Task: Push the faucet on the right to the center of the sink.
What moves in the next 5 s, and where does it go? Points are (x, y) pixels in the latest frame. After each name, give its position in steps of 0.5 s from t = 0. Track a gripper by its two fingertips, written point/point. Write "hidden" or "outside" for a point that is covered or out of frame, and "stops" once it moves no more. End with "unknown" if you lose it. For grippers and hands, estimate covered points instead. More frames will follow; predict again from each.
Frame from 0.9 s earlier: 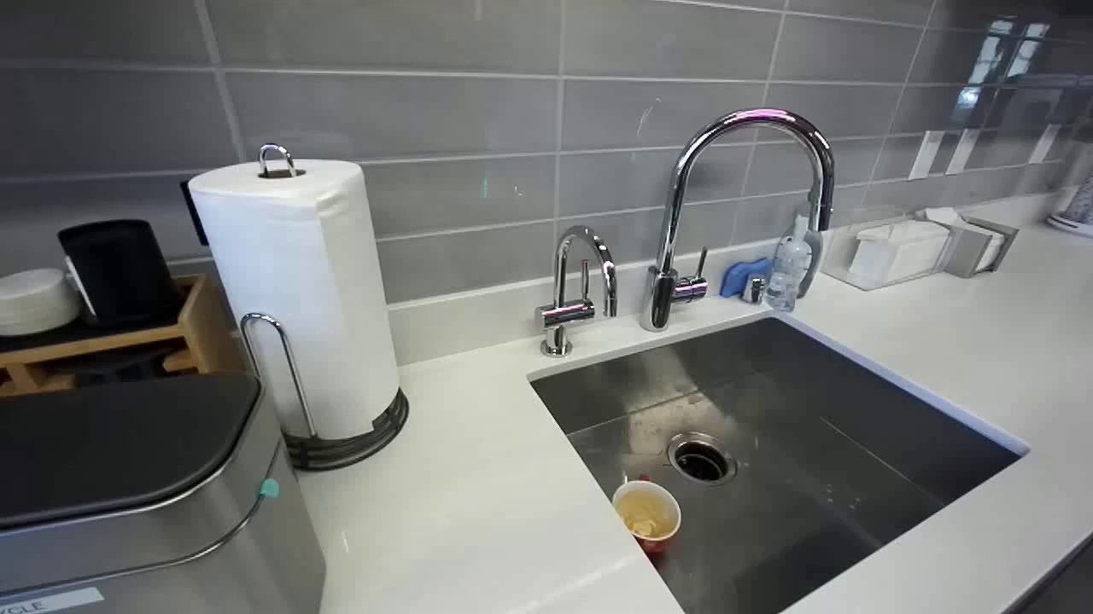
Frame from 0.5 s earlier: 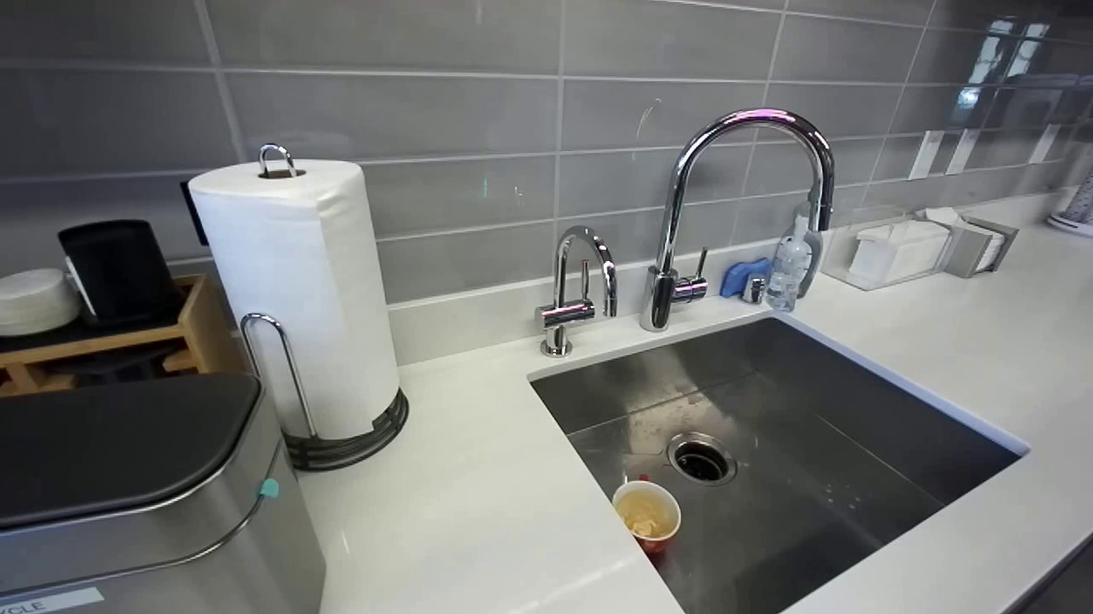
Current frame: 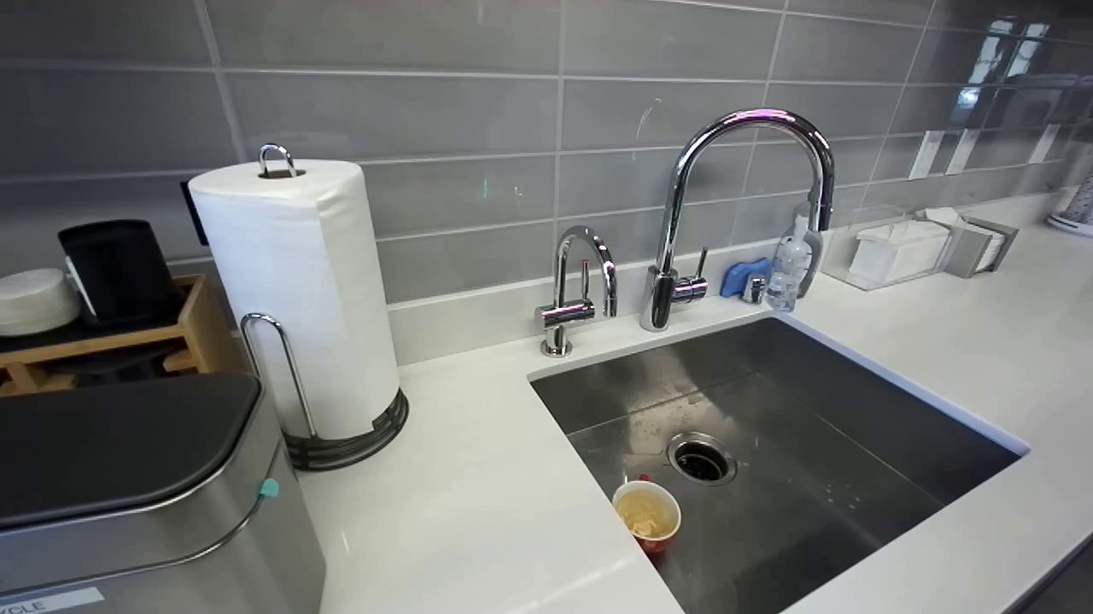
large chrome gooseneck faucet: (734, 201) (734, 201) (734, 201) (734, 201) (734, 201) (734, 201) (734, 201) (735, 201) (736, 202) (729, 204) (711, 207)
gripper: outside outside (1012, 125)/(1041, 132) (934, 112)/(953, 126) (912, 115)/(924, 127) (856, 136)/(862, 150) (830, 132)/(835, 146) (805, 150)/(807, 159) (798, 150)/(796, 153) (771, 160)/(762, 158) (726, 176)/(705, 171)

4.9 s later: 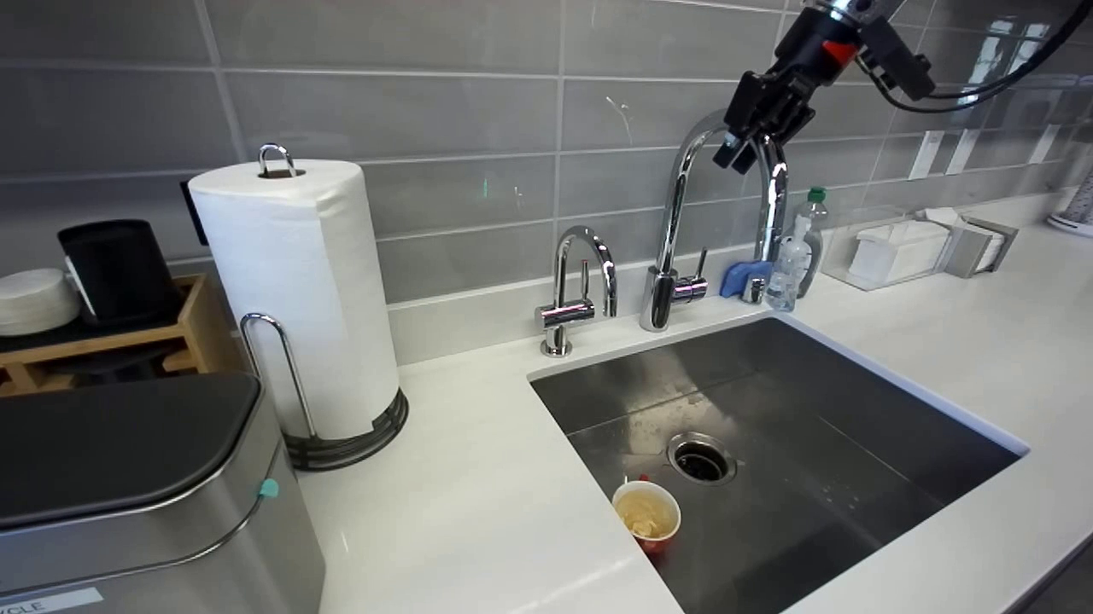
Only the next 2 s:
gripper: (735, 172)/(718, 167) (718, 177)/(686, 168) (762, 169)/(712, 152) (910, 138)/(883, 113) (1053, 114)/(1035, 92)

